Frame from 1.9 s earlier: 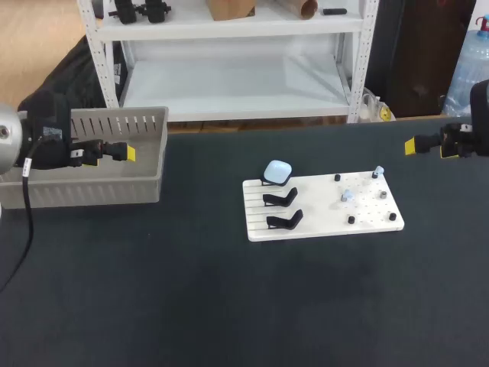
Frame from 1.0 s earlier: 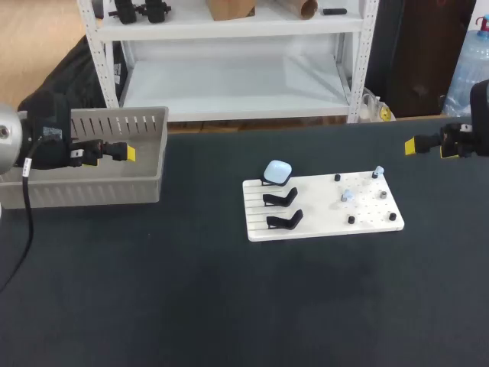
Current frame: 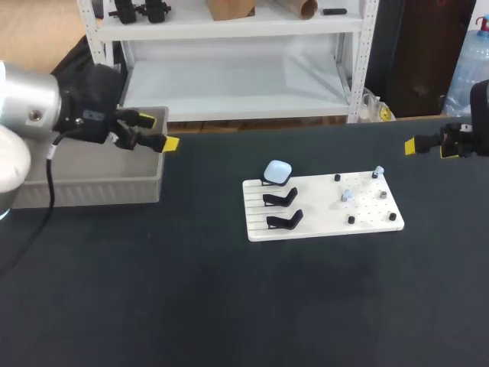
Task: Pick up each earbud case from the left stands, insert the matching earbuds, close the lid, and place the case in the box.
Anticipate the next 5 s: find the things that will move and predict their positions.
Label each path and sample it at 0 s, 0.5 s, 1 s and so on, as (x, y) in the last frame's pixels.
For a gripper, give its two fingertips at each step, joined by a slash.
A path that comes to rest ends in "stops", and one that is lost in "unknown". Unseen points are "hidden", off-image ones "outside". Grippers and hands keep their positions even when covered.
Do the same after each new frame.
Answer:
light blue earbud case: (277, 172) (277, 172) (277, 172) (277, 172) (277, 172) (277, 172) (277, 172) (277, 172) (277, 170) (276, 168) (274, 157)
robot's left gripper: (153, 125)/(175, 143) (192, 118)/(200, 145) (222, 134)/(225, 161) (244, 156)/(244, 174) (255, 162)/(256, 175) (266, 164)/(267, 176) (271, 167)/(271, 179) (273, 167)/(274, 178) (273, 168)/(275, 179) (274, 170)/(275, 178) (269, 159)/(270, 166)

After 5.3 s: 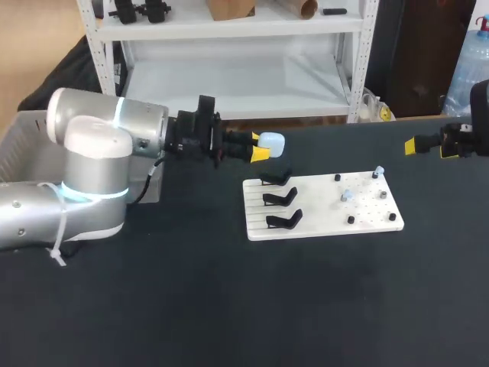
light blue earbud case: (270, 144) (267, 143) (267, 145) (275, 152) (286, 158) (288, 161) stops
robot's left gripper: (268, 146)/(269, 152) (265, 145)/(266, 152) (264, 145)/(265, 153) (272, 153)/(274, 160) (285, 157)/(285, 165) (287, 161)/(287, 169) stops
robot's right gripper: (409, 150)/(442, 153) (409, 150)/(442, 153) (409, 150)/(442, 153) (394, 159)/(426, 156) (371, 189)/(403, 183) (346, 190)/(379, 182) (323, 188)/(358, 180) (305, 181)/(342, 173) (293, 177)/(331, 168) (292, 172)/(331, 164) (295, 170)/(334, 163)

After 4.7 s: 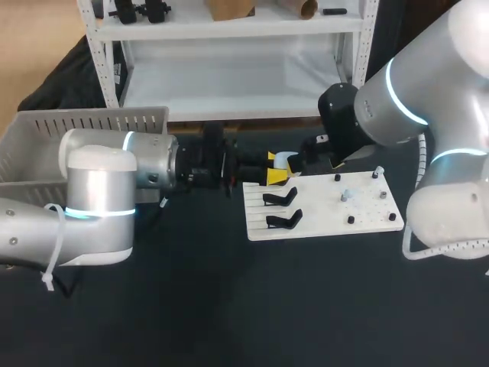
robot's right gripper: (294, 171)/(333, 164) (294, 168)/(334, 161) (296, 154)/(335, 146) (353, 158)/(394, 142) (377, 179)/(415, 160) (381, 179)/(409, 161) (381, 175)/(398, 164) (377, 177)/(392, 168) (379, 176)/(389, 170) (380, 177)/(390, 172) (385, 176)/(385, 176)

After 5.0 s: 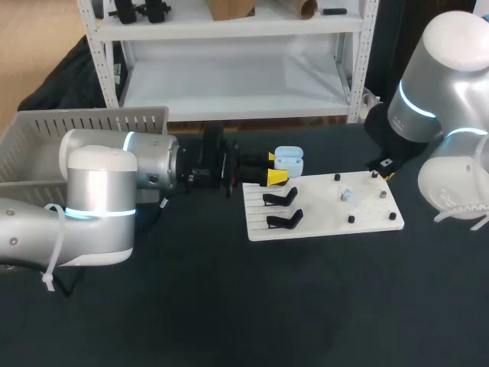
light blue earbud: hidden hidden hidden (378, 171) hidden hidden hidden (387, 161) (363, 159) (353, 160) (344, 157)
robot's right gripper: (385, 176)/(385, 176) (381, 178)/(388, 174) (369, 181)/(396, 164) (373, 177)/(391, 165) (376, 177)/(388, 168) (379, 175)/(384, 171) (380, 168)/(386, 165) (383, 163)/(390, 160) (362, 160)/(370, 158) (347, 165)/(356, 162) (343, 164)/(353, 163)

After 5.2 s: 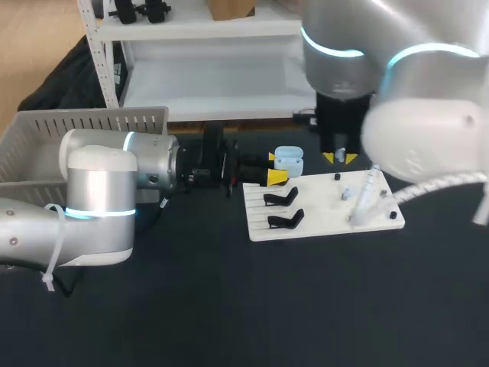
light blue earbud: (340, 155) (319, 152) (309, 150) (305, 145) (299, 149) (295, 151) (292, 153) (291, 154) (292, 154) (291, 158) (293, 160)
robot's right gripper: (338, 159)/(347, 159) (318, 156)/(328, 157) (312, 153)/(321, 155) (304, 147)/(312, 150) (301, 148)/(309, 151) (293, 152)/(301, 155) (291, 154)/(300, 157) (291, 155)/(299, 157) (293, 155)/(301, 158) (293, 157)/(301, 160) (287, 154)/(304, 160)

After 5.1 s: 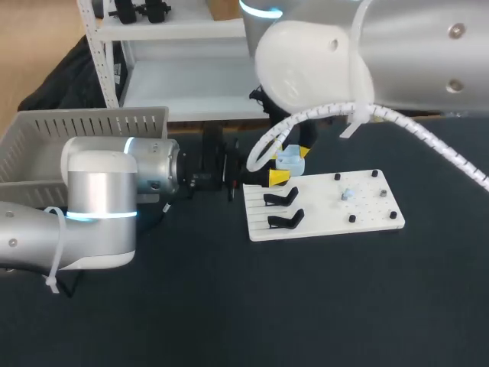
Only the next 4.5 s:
light blue earbud case: (290, 161) (290, 161) (290, 167) (286, 173) (279, 179) (274, 184) stops
light blue earbud: (293, 161) (293, 161) (293, 167) (289, 173) (283, 179) (278, 184) stops
robot's left gripper: (289, 163)/(289, 172) (289, 163)/(289, 172) (289, 164)/(289, 173) (282, 182)/(282, 191) (272, 186)/(273, 196) stops
robot's right gripper: (287, 151)/(304, 157) (330, 145)/(347, 151) (370, 168)/(392, 173) (362, 180)/(384, 188) (346, 187)/(367, 194) (343, 189)/(362, 197) (345, 190)/(359, 198) (344, 192)/(357, 199) (345, 194)/(357, 200) (344, 194)/(353, 199)

